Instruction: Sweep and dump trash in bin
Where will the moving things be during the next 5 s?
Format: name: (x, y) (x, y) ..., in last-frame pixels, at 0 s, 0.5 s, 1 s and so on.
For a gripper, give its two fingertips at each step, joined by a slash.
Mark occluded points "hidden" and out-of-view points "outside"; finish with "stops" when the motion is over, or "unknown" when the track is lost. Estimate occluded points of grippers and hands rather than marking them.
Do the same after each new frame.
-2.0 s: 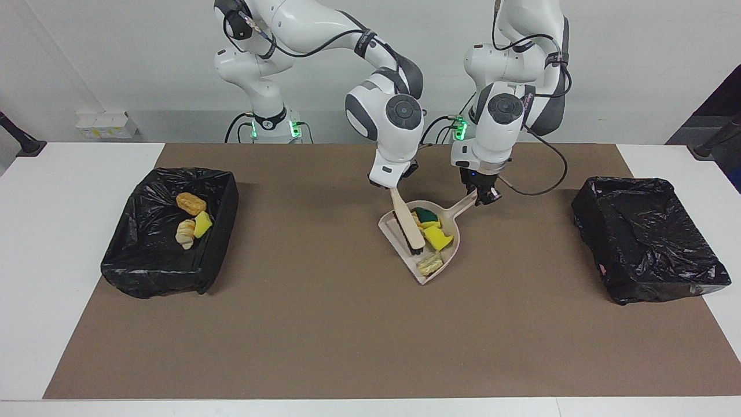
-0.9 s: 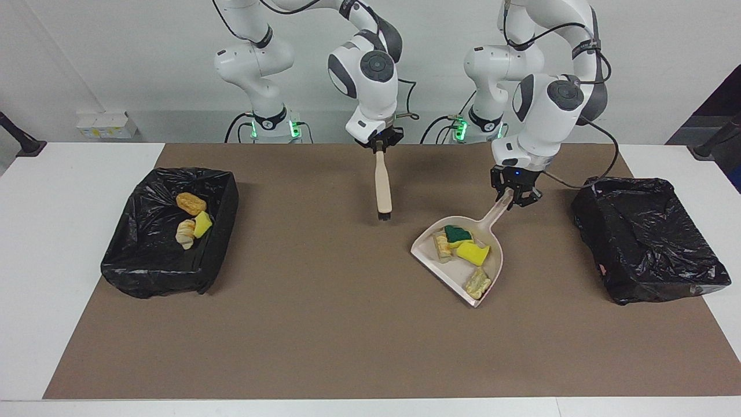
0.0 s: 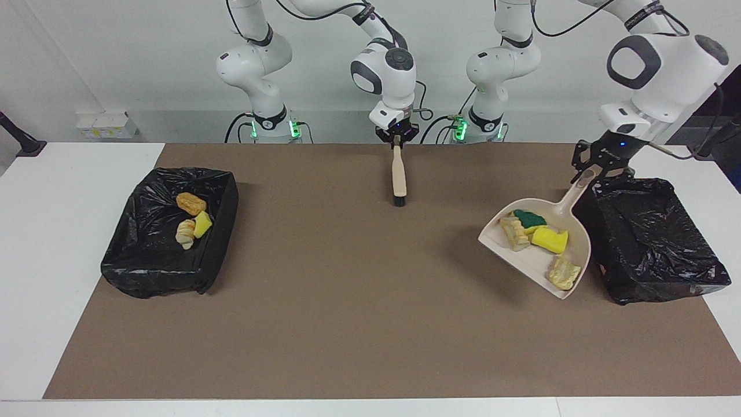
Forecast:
beige dustpan: (540, 240) (622, 217) (677, 206) (694, 205) (699, 212) (697, 213) (704, 205) (684, 197) (620, 207) (536, 230) (464, 249)
green and yellow sponge piece: (529, 220) (605, 197) (656, 189) (676, 190) (681, 195) (675, 197) (677, 192) (645, 198) (572, 229) (523, 256) (523, 256)
yellow sponge piece: (550, 240) (630, 215) (685, 204) (704, 203) (706, 210) (690, 220) (663, 237) hidden hidden (665, 235) (665, 235)
striped bread piece: (514, 232) (593, 210) (646, 203) (654, 207) (647, 217) (644, 215) (643, 215) hidden hidden (645, 215) (645, 215)
striped bread piece: (564, 272) (653, 246) (714, 234) (724, 233) (715, 240) (685, 250) (651, 265) stops
robot's left gripper: (573, 183)/(584, 190) (648, 156)/(662, 162) (699, 142)/(714, 147) (727, 140)/outside outside outside outside outside (662, 132)/(679, 137) (550, 158)/(564, 162) (475, 183)/(487, 186)
robot's right gripper: (393, 148)/(401, 148) (391, 152)/(401, 152) (384, 164)/(404, 165) (327, 159)/(360, 163) (242, 149)/(280, 154) (228, 152)/(267, 159) (222, 153)/(260, 160) (211, 154)/(250, 161) (200, 157)/(240, 164) stops

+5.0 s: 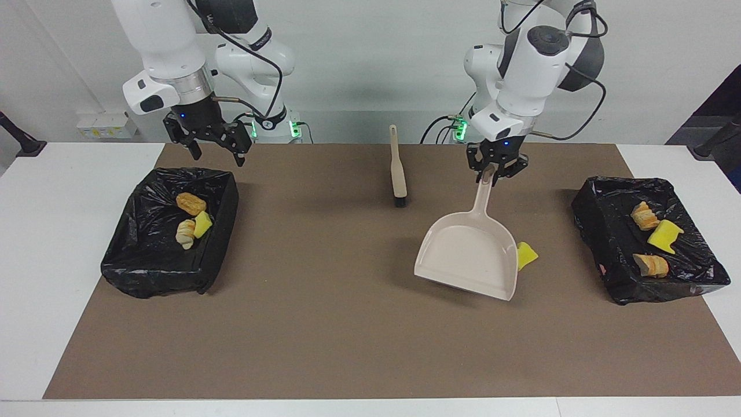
beige dustpan: (469, 248) (400, 268) (402, 267) stops
green and yellow sponge piece: (523, 256) (523, 256) (523, 256) (523, 256) (523, 256) (523, 256) (523, 256) (521, 258) (528, 261) (581, 252) (640, 229)
robot's left gripper: (480, 181)/(493, 184) (407, 208)/(419, 211) (396, 209)/(407, 209) (399, 209)/(410, 210) (394, 207)/(421, 209) (483, 216)/(516, 214) (517, 241)/(549, 239) (501, 245)/(527, 245) (523, 250)/(523, 250) (590, 235)/(591, 235) (658, 210)/(659, 210)

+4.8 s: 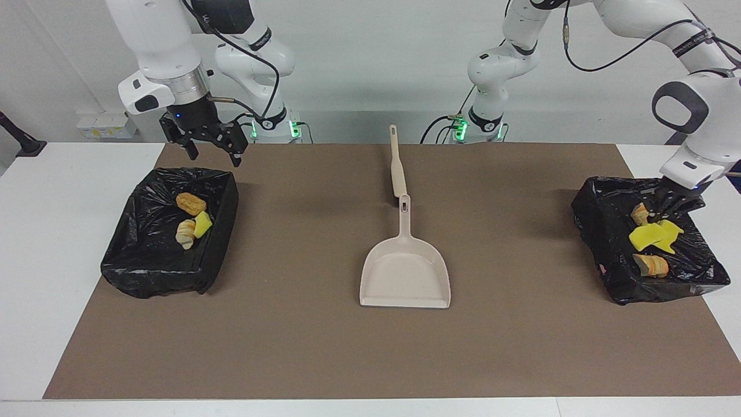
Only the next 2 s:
green and yellow sponge piece: (646, 236) (628, 217) stops
robot's left gripper: (652, 220)/(653, 220) (630, 200)/(644, 202) (611, 196)/(649, 200) (552, 179)/(587, 179) (574, 147)/(615, 147)

